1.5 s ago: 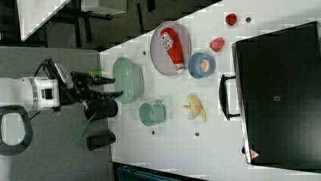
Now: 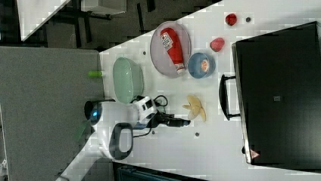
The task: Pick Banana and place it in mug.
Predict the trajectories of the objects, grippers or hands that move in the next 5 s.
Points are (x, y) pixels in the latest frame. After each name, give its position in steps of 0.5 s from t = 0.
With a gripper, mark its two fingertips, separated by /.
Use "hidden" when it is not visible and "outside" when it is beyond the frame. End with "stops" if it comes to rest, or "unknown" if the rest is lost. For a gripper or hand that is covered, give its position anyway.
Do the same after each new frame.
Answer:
peeled yellow toy banana: (195, 107) (195, 107) (195, 107) (182, 108) (164, 108) (146, 109) (129, 117) (120, 123) (131, 119) (149, 117) (149, 116)
black two-finger robot gripper: (190, 123)/(184, 122) (202, 111)/(195, 111) (203, 109)/(197, 109) (189, 109)/(183, 109) (169, 109)/(164, 109) (150, 111)/(144, 111) (133, 119)/(129, 118) (123, 126)/(120, 124) (134, 122)/(130, 119) (146, 123)/(138, 115) (136, 121)/(128, 113)

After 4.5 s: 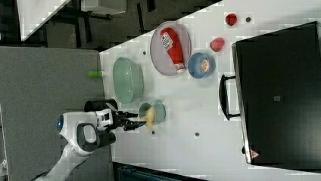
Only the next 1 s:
black two-finger robot gripper: (146, 123)/(138, 115) (137, 121)/(128, 113) (127, 119)/(118, 111)

